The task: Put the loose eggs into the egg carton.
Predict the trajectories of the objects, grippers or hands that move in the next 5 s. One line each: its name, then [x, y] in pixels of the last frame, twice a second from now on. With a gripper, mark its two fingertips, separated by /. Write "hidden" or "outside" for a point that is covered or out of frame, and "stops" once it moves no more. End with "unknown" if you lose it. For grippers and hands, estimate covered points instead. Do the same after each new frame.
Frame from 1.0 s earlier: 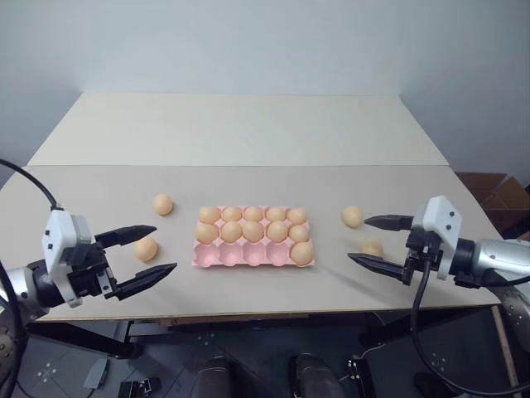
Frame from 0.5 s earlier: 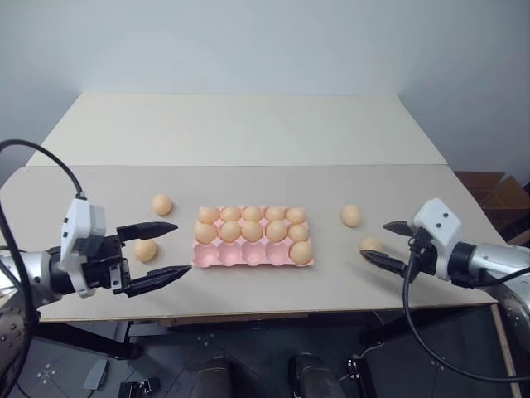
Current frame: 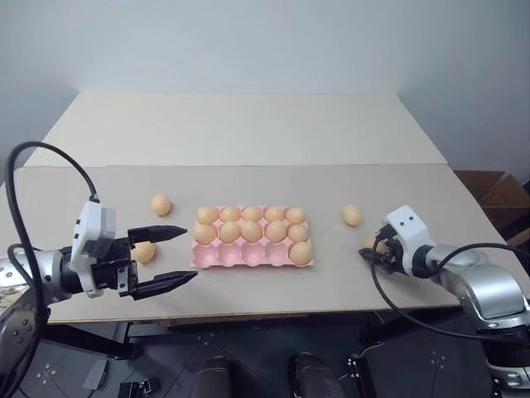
beige egg: [373, 245] [329, 248] [285, 251] [274, 251] [274, 251] [274, 251] [274, 251] [273, 252] [272, 253] [277, 253] [277, 253]
beige egg: [352, 216] hidden hidden [348, 215] [348, 215] [350, 212] [263, 229] [251, 252] [248, 253] [253, 253] [253, 253]
left gripper: [187, 231]/[199, 272] [172, 232]/[187, 271] [158, 233]/[175, 270] [137, 237]/[157, 271] [147, 233]/[166, 267] [149, 235]/[169, 270] [150, 236]/[169, 272] [145, 234]/[165, 270] [137, 235]/[158, 269] [118, 241]/[152, 251] [132, 246]/[158, 247]
right gripper: [377, 233]/[359, 251] [344, 221]/[324, 243] [312, 208]/[289, 235] [378, 232]/[356, 260] [370, 204]/[343, 220] [354, 197]/[336, 214] [267, 218]/[245, 235] [283, 234]/[263, 256] [354, 223]/[337, 254] [355, 223]/[339, 255] [349, 220]/[332, 252]

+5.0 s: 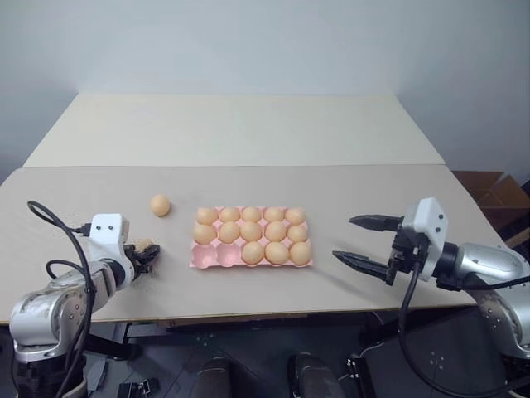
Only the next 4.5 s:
beige egg: [144, 250] [196, 244] [230, 248] [230, 253] stops
beige egg: [161, 205] [166, 203] [161, 205] [161, 205] [165, 204] [163, 205] [163, 204] [189, 233] [205, 254] [206, 254]
left gripper: [132, 246]/[158, 247] [193, 235]/[213, 248] [218, 232]/[232, 254] [143, 233]/[167, 259] [122, 225]/[152, 248] [131, 191]/[166, 197] [152, 197]/[173, 199] [188, 221]/[202, 237] [194, 216]/[212, 245] [113, 242]/[139, 268]
right gripper: [349, 220]/[332, 252] [345, 224]/[331, 259] [344, 226]/[331, 263] [343, 225]/[332, 263] [345, 223]/[334, 261] [340, 220]/[329, 258] [337, 215]/[324, 253] [338, 217]/[323, 254] [338, 217]/[322, 255] [349, 226]/[337, 261]

